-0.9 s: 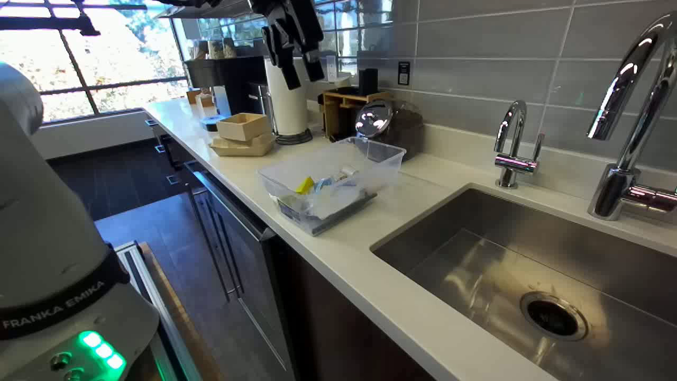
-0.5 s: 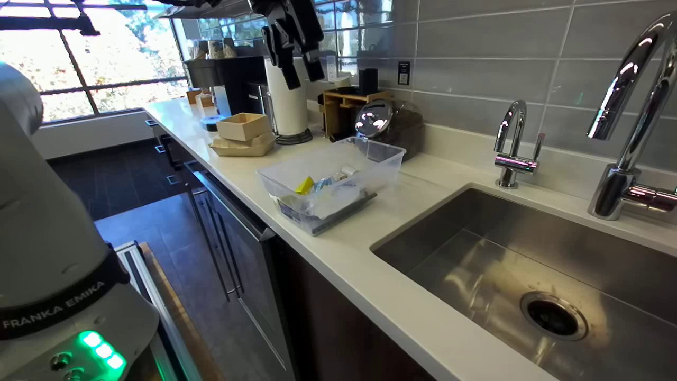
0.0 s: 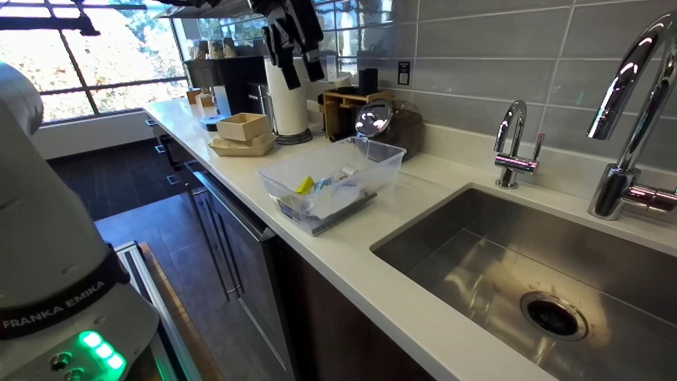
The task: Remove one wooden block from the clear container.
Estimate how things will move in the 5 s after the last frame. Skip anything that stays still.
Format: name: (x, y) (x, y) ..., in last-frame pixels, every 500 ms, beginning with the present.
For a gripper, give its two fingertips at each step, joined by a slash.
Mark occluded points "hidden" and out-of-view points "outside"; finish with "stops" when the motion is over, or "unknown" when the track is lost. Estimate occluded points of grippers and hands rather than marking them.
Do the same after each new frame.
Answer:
gripper: (319, 80)/(297, 89) (319, 80)/(297, 88) (333, 82)/(303, 88) (351, 112)/(321, 111) (362, 141)/(337, 136) (367, 139)/(343, 133) (374, 150)/(353, 144) (378, 166)/(359, 159) (378, 172)/(363, 166) (382, 177)/(363, 170) (386, 183)/(366, 176)

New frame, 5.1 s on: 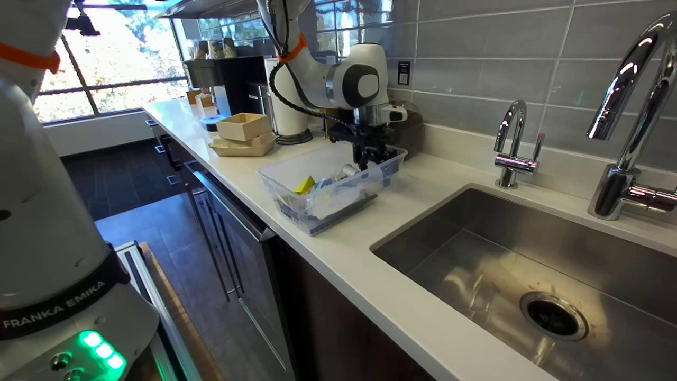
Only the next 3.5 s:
wooden block: (373, 181) (375, 180) (370, 165) (345, 132) (308, 130) (301, 147) (305, 157) (308, 163)
gripper: (386, 185)/(366, 178) (388, 186)/(371, 180) (394, 164)/(376, 160) (357, 129)/(339, 125) (319, 127)/(299, 125) (312, 147)/(294, 148) (319, 157)/(298, 159) (335, 131)/(309, 131)

